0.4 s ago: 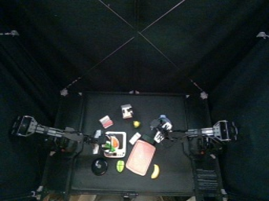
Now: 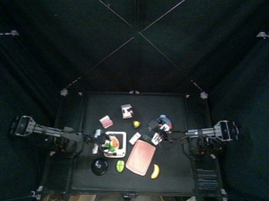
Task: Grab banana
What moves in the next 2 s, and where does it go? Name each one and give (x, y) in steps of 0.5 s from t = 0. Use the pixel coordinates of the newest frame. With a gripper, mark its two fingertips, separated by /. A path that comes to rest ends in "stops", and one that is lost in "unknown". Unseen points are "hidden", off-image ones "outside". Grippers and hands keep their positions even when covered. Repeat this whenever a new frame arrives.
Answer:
right gripper: (152, 141)/(156, 134) (151, 154)/(154, 148) (154, 168)/(153, 161) (152, 172)/(151, 166) (152, 173)/(150, 167)

